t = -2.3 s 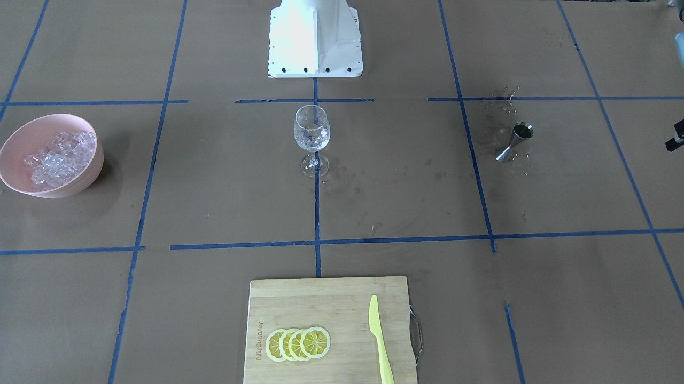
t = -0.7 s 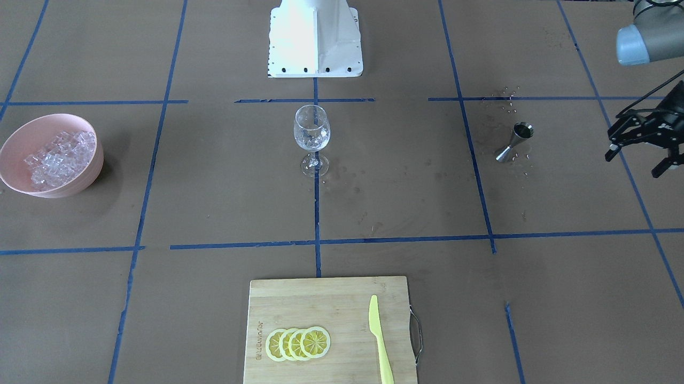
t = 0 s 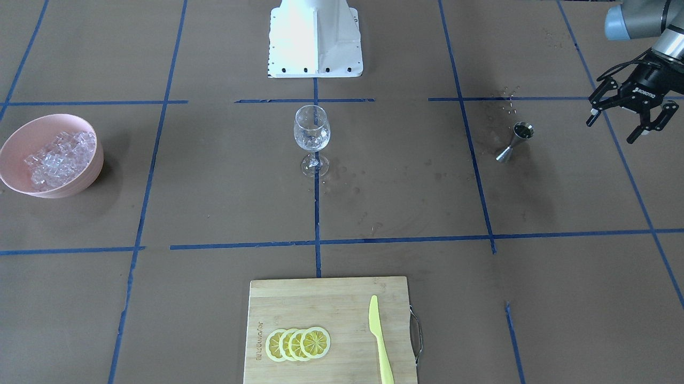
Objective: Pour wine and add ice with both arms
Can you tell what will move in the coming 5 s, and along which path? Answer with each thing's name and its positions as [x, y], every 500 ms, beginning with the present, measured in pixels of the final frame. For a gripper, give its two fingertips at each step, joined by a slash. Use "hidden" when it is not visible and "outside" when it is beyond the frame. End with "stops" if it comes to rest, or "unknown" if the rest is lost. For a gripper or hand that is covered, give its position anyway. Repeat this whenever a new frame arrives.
robot's left gripper: [623, 141]/[585, 126] [591, 140]/[555, 127] [562, 137]/[528, 127] [549, 133]/[514, 124] [535, 131]/[500, 123] [530, 133]/[496, 126] [530, 139]/[496, 135] [528, 145]/[496, 141] [530, 148]/[502, 146] [530, 150]/[504, 148] [520, 152]/[505, 150]

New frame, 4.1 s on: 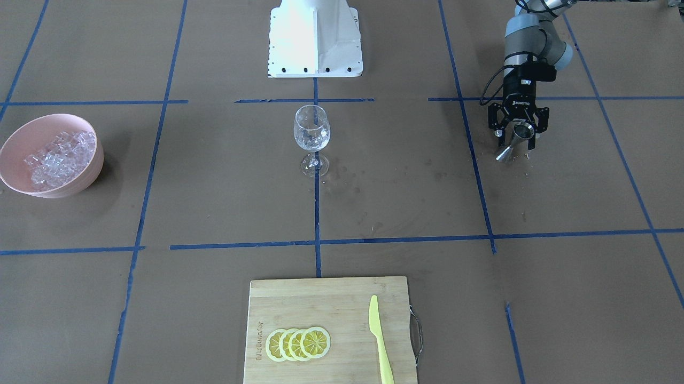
steel jigger: [515, 142] [512, 141] [508, 140] [504, 137] [492, 125] [436, 115] [380, 105] [359, 106] [348, 112] [344, 115] [345, 117]
robot's left gripper: [531, 149]/[503, 146] [529, 150]/[504, 148] [515, 152]/[505, 151] [504, 148]/[496, 147] [475, 131]/[466, 129] [423, 119]/[413, 116] [376, 117]/[367, 115] [359, 121]/[351, 120] [352, 124]/[346, 123] [346, 126]/[342, 127] [355, 128]/[352, 129]

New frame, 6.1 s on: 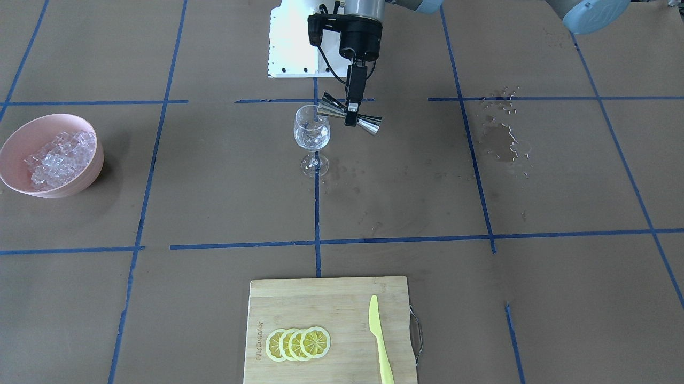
steel jigger: [348, 114] [395, 121] [442, 128] [475, 135] [503, 142] [515, 146] [511, 147] stops
robot's left gripper: [352, 126]/[351, 127] [375, 124]/[368, 124] [435, 139]/[426, 137] [497, 158]/[488, 156] [517, 159]/[508, 157] [512, 160]/[504, 158] [508, 160]/[500, 159] [507, 160]/[499, 159] [509, 161]/[496, 158] [523, 153]/[494, 145] [539, 140]/[505, 130]

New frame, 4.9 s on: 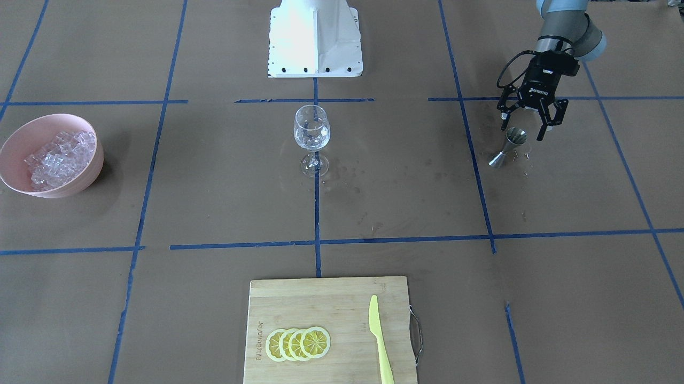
clear ice cube: [56, 161] [56, 161] [56, 161] [56, 161] [56, 161] [56, 161] [56, 161] [74, 155] [111, 144] [155, 133] [221, 123]
robot's left gripper: [538, 140]/[505, 131] [565, 127]/[531, 118] [593, 124]/[559, 111] [628, 134]/[590, 116] [641, 139]/[603, 123] [644, 138]/[606, 121] [645, 137]/[607, 119] [646, 135]/[608, 117] [646, 133]/[607, 115] [650, 134]/[611, 115] [651, 135]/[612, 117]
robot's right gripper: outside outside [4, 166]/outside [47, 147]/[11, 152] [65, 159]/[30, 155] [70, 160]/[37, 154] [74, 161]/[46, 157] [67, 162]/[59, 161] [77, 148]/[69, 148] [178, 131]/[172, 131] [283, 106]/[276, 106]

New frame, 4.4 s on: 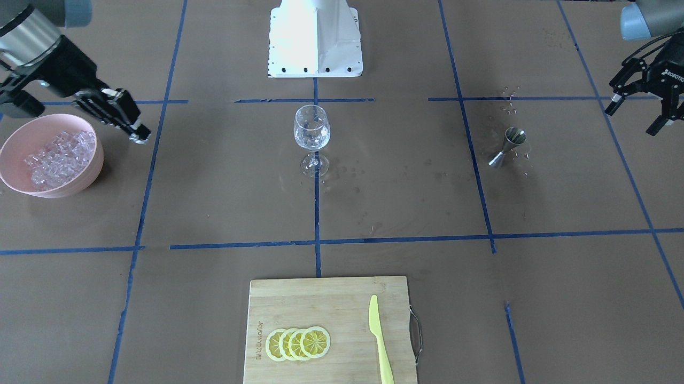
clear ice cube: [140, 135] [205, 125] [271, 115] [308, 115] [311, 129] [312, 137] stops
robot's left gripper: [648, 133]/[609, 115] [651, 135]/[612, 117] [651, 135]/[612, 117] [652, 134]/[612, 117] [659, 137]/[618, 120] [674, 145]/[628, 132] [679, 158]/[634, 145] [666, 155]/[627, 142] [680, 154]/[638, 140] [679, 155]/[637, 141] [681, 163]/[639, 149]
robot's right gripper: [149, 138]/[142, 138] [264, 109]/[256, 109] [311, 103]/[303, 103] [320, 104]/[298, 104] [284, 118]/[255, 114] [151, 156]/[117, 151] [30, 171]/outside outside outside outside outside

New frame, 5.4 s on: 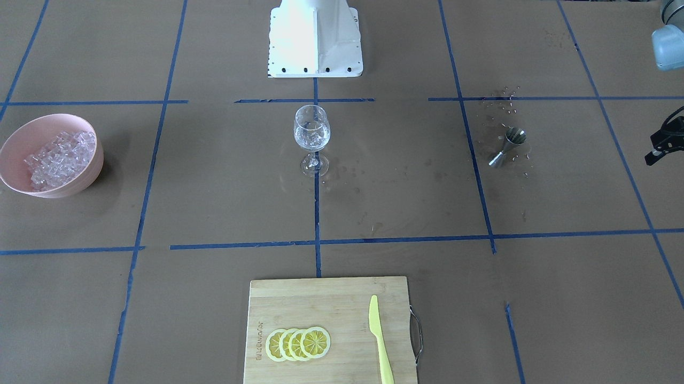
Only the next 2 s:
robot's left gripper: outside/[649, 161] outside/[654, 152] outside/[652, 140] outside/[650, 136] outside/[664, 136]

